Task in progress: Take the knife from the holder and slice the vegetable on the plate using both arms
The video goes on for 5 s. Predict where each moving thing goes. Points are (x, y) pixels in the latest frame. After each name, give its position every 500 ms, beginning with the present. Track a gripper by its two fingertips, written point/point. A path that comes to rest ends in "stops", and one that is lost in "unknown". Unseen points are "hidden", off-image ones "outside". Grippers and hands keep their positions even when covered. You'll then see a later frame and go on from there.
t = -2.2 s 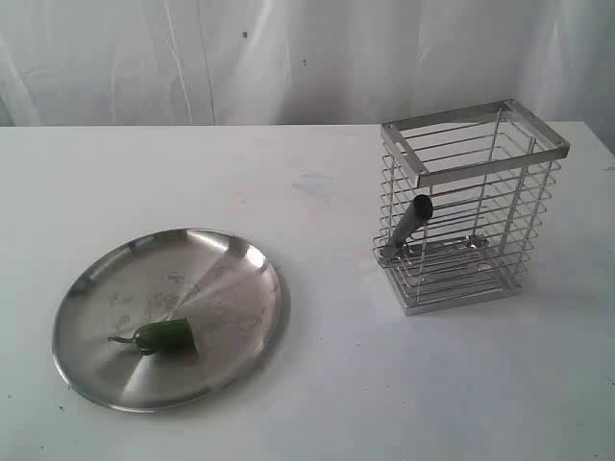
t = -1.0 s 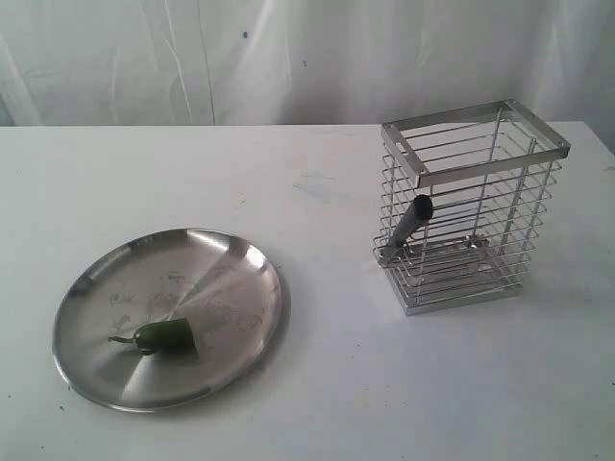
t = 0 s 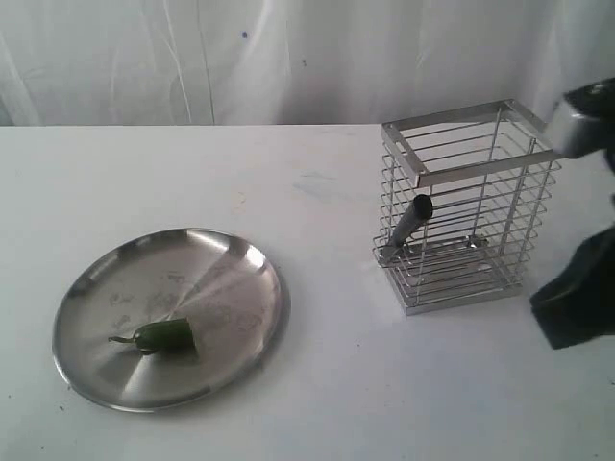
black-handled knife: (403, 230) (403, 230) (403, 230) (403, 230) (410, 226) (431, 209) (447, 154) (409, 101) (317, 104) (255, 96) (291, 215)
robot's right gripper: (545, 324)/(545, 324) (431, 258)/(432, 257) (384, 236)/(447, 220) (384, 231)/(431, 218) (405, 228)/(425, 223) (429, 208)/(451, 203) (455, 140)/(479, 135) (469, 84)/(495, 81) (346, 55)/(371, 60) (275, 122)/(294, 132) (301, 246)/(317, 258)

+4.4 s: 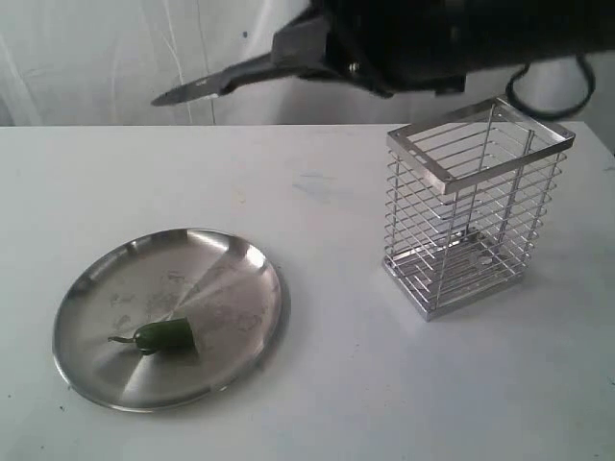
black-handled knife: (248, 72) (284, 191) (301, 270) (280, 284) (257, 299) (248, 326) (247, 335) (222, 333) (219, 363) (245, 353) (217, 375)
robot's right gripper: (265, 67)/(286, 78) (286, 259)/(303, 270) (293, 295)/(309, 307) (284, 284)/(299, 296) (233, 333)/(250, 342) (231, 394)/(249, 399) (229, 406)/(249, 409) (207, 411)/(228, 409) (220, 441)/(242, 436) (254, 428)/(274, 426) outside

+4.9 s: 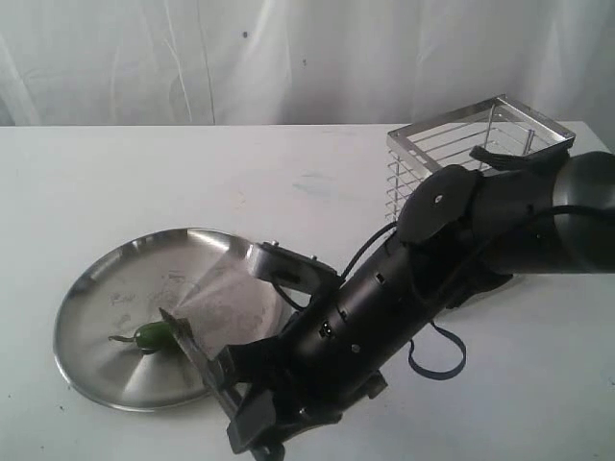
black-handled knife: (215, 384) (224, 338) (232, 291) (240, 245) (271, 244) (296, 243) (297, 239) (298, 237) (298, 236) (297, 232) (295, 224)
green cucumber piece: (163, 336) (163, 336) (163, 336) (163, 336) (163, 336) (163, 336) (163, 335) (163, 336) (164, 335) (169, 319) (169, 317)
robot's left gripper: outside outside outside outside (67, 334)/(68, 337) (144, 289)/(145, 347) (143, 315)/(153, 365) (154, 304)/(165, 351) (158, 322)/(165, 348) (161, 308)/(170, 334) (158, 300)/(172, 342)
robot's right gripper: (226, 455)/(246, 453) outside (198, 360)/(218, 359) (247, 303)/(266, 299) (262, 293)/(280, 291) (301, 286)/(319, 285) (301, 284)/(319, 283) (301, 284)/(319, 283) (301, 284)/(319, 283) (300, 280)/(318, 279) (298, 272)/(316, 272)

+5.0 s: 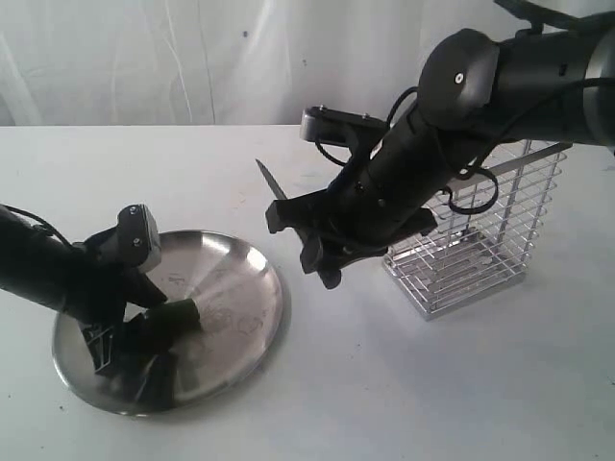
black-handled knife: (295, 224) (250, 275) (206, 326) (198, 342) (197, 345) (195, 348) (196, 345) (196, 343) (194, 345) stops
robot's left gripper: (158, 300)/(172, 342) (107, 208)/(133, 232) (95, 227)/(98, 226) (142, 231)/(144, 229) (168, 232)/(170, 231) (176, 230)/(178, 228) (180, 245)/(181, 244) (189, 244)/(190, 242) (190, 240)/(191, 238) (191, 239)/(192, 237) (193, 247)/(194, 246)
robot's right gripper: (298, 272)/(316, 272) (274, 289)/(292, 287) (179, 368)/(202, 365) (183, 403)/(206, 400) (181, 407)/(204, 404) (179, 411)/(202, 408) (179, 404)/(201, 402) (182, 399)/(204, 398) (178, 398)/(200, 397) (177, 403)/(199, 401) (176, 404)/(198, 402)

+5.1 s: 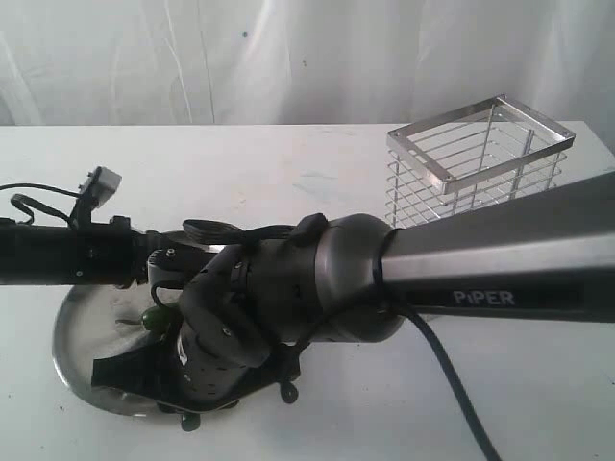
black-handled knife: (192, 347) (195, 353) (198, 358) (202, 366) (209, 380) (208, 380) (208, 380) hidden hidden hidden hidden
green cucumber piece: (169, 317) (170, 319) (172, 322) (175, 325) (184, 329) (184, 329) (184, 329) (183, 334) (181, 341) (180, 346) (180, 347)
robot's left gripper: (200, 257)/(202, 256) (203, 268)/(205, 267) (210, 291)/(212, 290) (208, 290)/(210, 289) (211, 272)/(212, 271) (210, 283)/(212, 282) (220, 293)/(222, 293) (222, 302)/(225, 301) (223, 307)/(225, 306) (198, 276)/(200, 275) (203, 293)/(205, 292)
robot's right gripper: (176, 404)/(198, 402) (177, 404)/(199, 401) (181, 409)/(203, 406) (200, 443)/(222, 440) (201, 447)/(224, 444) (199, 446)/(222, 442) (198, 446)/(221, 442) (209, 456)/(232, 452) outside outside outside

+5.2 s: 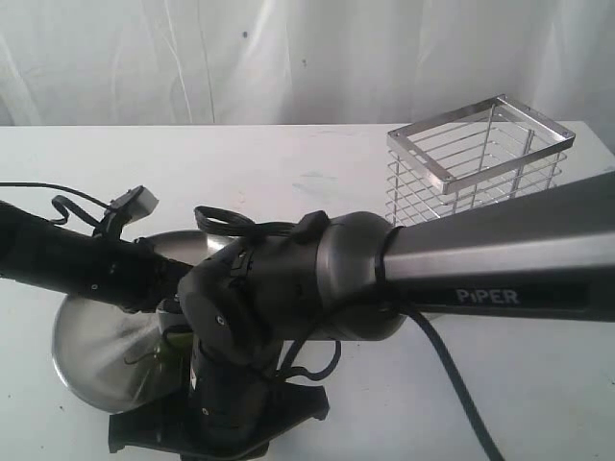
black-handled knife: hidden hidden hidden hidden (238, 384) (230, 341) hidden (279, 360) (295, 316) (303, 284) (300, 280)
round steel plate: (168, 322) (169, 326) (169, 332) (170, 337) (170, 337) (170, 337) (170, 337) (170, 337) (170, 337) (172, 338) (174, 340)
green cucumber piece: (180, 347) (183, 351) (187, 357) (190, 365) (190, 369) hidden (190, 370) (190, 370) (190, 370) (193, 366) (197, 360)
robot's left gripper: (209, 298)/(211, 297) (196, 306)/(198, 305) (193, 307)/(196, 306) (203, 303)/(205, 302) (186, 261)/(189, 260) (184, 251)/(187, 250) (163, 223)/(165, 222) (169, 255)/(171, 254) (149, 330)/(152, 338) (171, 341)/(186, 384) (176, 349)/(192, 390)
robot's right gripper: outside outside outside outside outside (224, 415)/(247, 409) outside/(235, 455) outside (314, 358)/(335, 349) (308, 339)/(328, 331) (306, 336)/(325, 328)

